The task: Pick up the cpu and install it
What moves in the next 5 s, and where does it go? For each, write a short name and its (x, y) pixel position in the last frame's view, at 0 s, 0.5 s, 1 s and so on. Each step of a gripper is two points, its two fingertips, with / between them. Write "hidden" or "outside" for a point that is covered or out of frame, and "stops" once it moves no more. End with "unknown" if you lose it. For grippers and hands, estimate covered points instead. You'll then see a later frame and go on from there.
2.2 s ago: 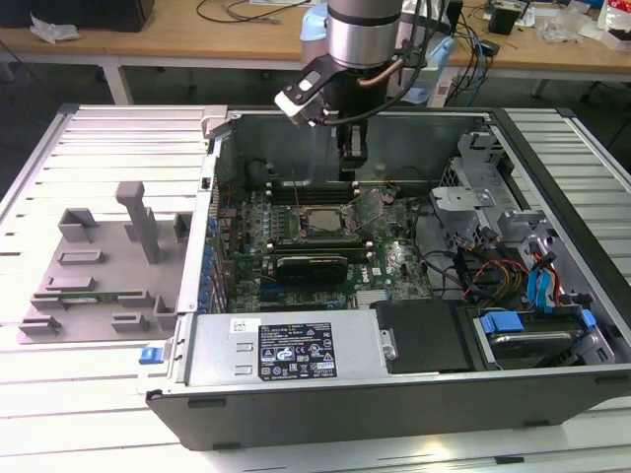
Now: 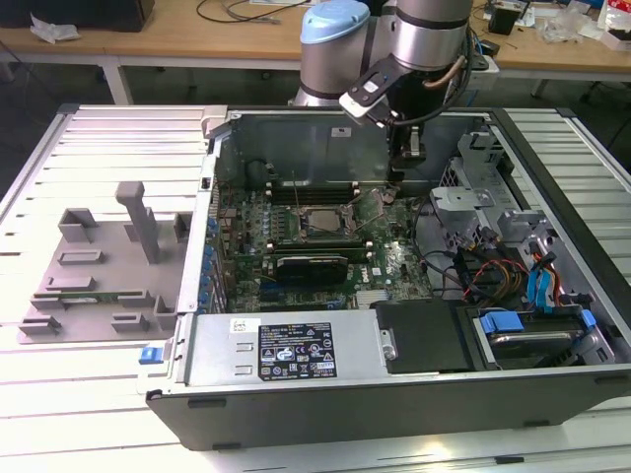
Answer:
metal CPU socket retention plate: (366, 210) (366, 210) (366, 210) (366, 210) (366, 210) (362, 209) (351, 206) (340, 211) (330, 217) (323, 221) (323, 221)
gripper: (394, 180)/(394, 180) (397, 185)/(397, 184) (395, 193)/(395, 192) (393, 199)/(393, 199) (392, 202)/(392, 202) (388, 202)/(388, 202) (377, 202)/(377, 202) (364, 201)/(364, 200) (342, 200)/(342, 200) (334, 201)/(334, 201) (326, 204)/(326, 203)

